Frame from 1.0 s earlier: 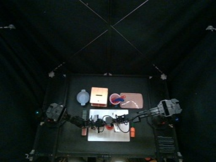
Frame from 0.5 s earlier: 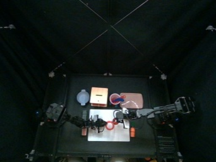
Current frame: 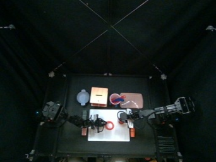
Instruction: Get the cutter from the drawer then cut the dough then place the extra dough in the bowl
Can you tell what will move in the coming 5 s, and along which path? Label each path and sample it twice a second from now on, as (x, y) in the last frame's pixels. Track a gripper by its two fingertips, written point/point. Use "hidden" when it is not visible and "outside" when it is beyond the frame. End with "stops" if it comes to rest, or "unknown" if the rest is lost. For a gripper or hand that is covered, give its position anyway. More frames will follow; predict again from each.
red dough ring: (109, 125) (109, 125) (109, 125) (110, 125) (110, 125) (111, 118) (108, 107) (97, 101) (86, 95) (83, 94) (82, 95)
robot's left gripper: (106, 121)/(106, 126) (106, 119)/(107, 125) (107, 117)/(107, 124) (108, 117)/(108, 125) (108, 118)/(108, 124) (109, 116)/(109, 121) (107, 106)/(108, 111) (95, 93)/(97, 97) (81, 89)/(84, 93) (81, 91)/(85, 97) (80, 91)/(85, 96)
robot's right gripper: (121, 122)/(121, 120) (121, 124)/(120, 118) (119, 124)/(118, 117) (118, 124)/(118, 117) (118, 124)/(118, 117) (118, 124)/(118, 117) (118, 123)/(117, 116) (118, 122)/(117, 115) (116, 120)/(115, 113) stops

